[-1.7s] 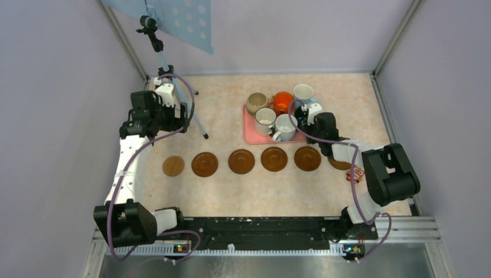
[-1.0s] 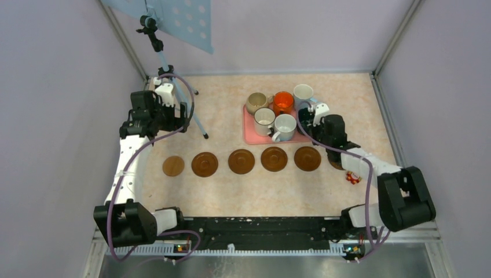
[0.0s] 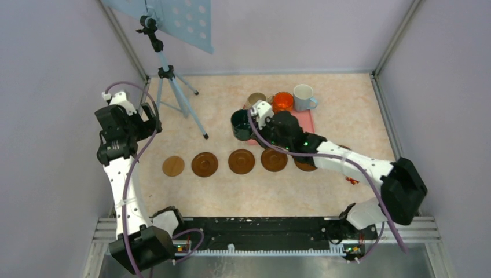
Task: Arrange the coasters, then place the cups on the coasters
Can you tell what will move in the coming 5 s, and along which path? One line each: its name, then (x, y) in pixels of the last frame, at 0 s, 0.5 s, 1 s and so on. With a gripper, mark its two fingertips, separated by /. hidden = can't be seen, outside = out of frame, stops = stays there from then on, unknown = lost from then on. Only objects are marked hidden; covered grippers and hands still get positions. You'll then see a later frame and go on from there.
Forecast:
dark green mug: (242, 125) (212, 134) (181, 142) (168, 150) (167, 156) stops
robot's left gripper: (138, 129)/(160, 121) (128, 130)/(149, 120) (123, 123)/(143, 112) (121, 124)/(141, 113) (114, 121)/(133, 109) (113, 121)/(132, 109) (112, 122)/(131, 109) (111, 122)/(130, 110) (114, 121)/(133, 109) (119, 123)/(138, 112) (119, 123)/(137, 112)
robot's right gripper: (252, 134)/(254, 132) (204, 148)/(206, 146) (185, 155)/(186, 153) (177, 159)/(179, 158) (176, 166)/(178, 164) (178, 168)/(180, 166) (177, 170)/(179, 168) (173, 170)/(177, 165) (178, 178)/(185, 170) (179, 165)/(182, 162) (176, 160)/(178, 158)

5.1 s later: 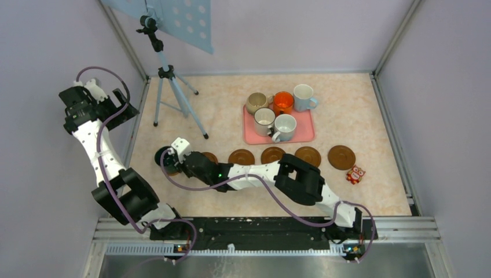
light blue mug: (304, 98) (304, 98) (304, 98) (304, 98) (304, 98) (304, 98) (304, 98) (304, 98) (304, 99) (304, 90) (277, 91)
robot's left gripper: (119, 123)/(137, 112) (119, 123)/(137, 111) (119, 123)/(137, 112) (122, 125)/(142, 118) (125, 129)/(146, 124) (125, 129)/(147, 124) (124, 131)/(145, 125) (120, 131)/(143, 126) (121, 131)/(143, 126) (125, 130)/(145, 123) (126, 130)/(147, 122)
robot's right gripper: (179, 162)/(181, 160) (178, 165)/(181, 161) (178, 168)/(183, 162) (185, 159)/(196, 145) (236, 121)/(250, 107) (298, 112)/(312, 105) (308, 106)/(319, 99) (306, 107)/(311, 104) (309, 108)/(310, 107) (314, 99)/(316, 98) (283, 94)/(285, 93)

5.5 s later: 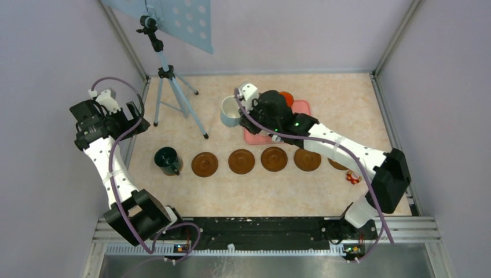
light blue mug: (232, 111) (211, 137) (197, 147) (196, 153) stops
robot's right gripper: (240, 122)/(242, 120) (220, 145)/(222, 143) (206, 158)/(208, 156) (205, 163)/(207, 161) (208, 167)/(210, 165) (206, 166)/(208, 164) (206, 167)/(208, 165) (205, 167)/(209, 164) stops

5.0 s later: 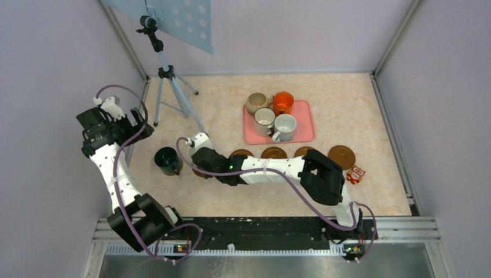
robot's right gripper: (202, 166)/(208, 162) (200, 169)/(205, 165) (204, 162)/(214, 154) (217, 146)/(228, 138) (222, 153)/(226, 150) (217, 158)/(225, 151) (212, 165)/(225, 153) (221, 156)/(234, 146) (268, 110)/(282, 105) (283, 114)/(292, 112) (281, 110)/(289, 109)

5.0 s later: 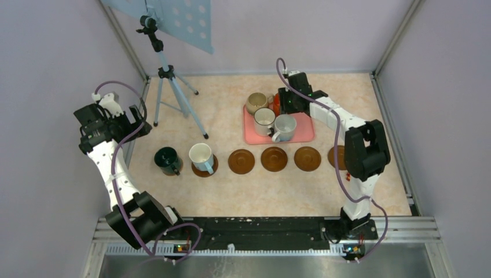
orange mug: (283, 103) (285, 102) (287, 102) (287, 102) (286, 101) (289, 82) (254, 114) (249, 137) (245, 146) (241, 156) (240, 155)
robot's right gripper: (280, 110)/(289, 109) (282, 112)/(288, 112) (292, 111)/(297, 110) (288, 112)/(292, 110) (291, 112)/(293, 111) (293, 93)/(295, 92) (262, 125)/(264, 123) (253, 150)/(255, 149) (247, 162)/(249, 161) stops

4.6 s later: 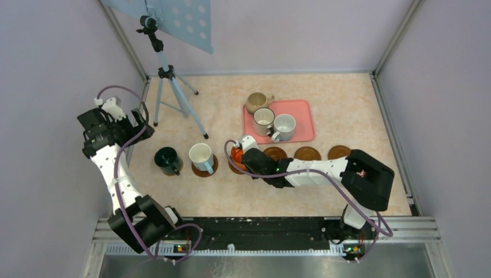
pale grey-white mug: (284, 127) (284, 127) (284, 127) (284, 127) (284, 127) (284, 127) (284, 127) hidden hidden hidden (293, 124)
robot's right gripper: (249, 166)/(251, 164) (245, 166)/(251, 162) (241, 160)/(252, 152) (256, 155)/(262, 150) (253, 165)/(261, 158) (255, 165)/(262, 158) (263, 131)/(274, 125) (273, 135)/(286, 133) (270, 136)/(283, 135) (285, 135)/(295, 136) (291, 131)/(299, 130)

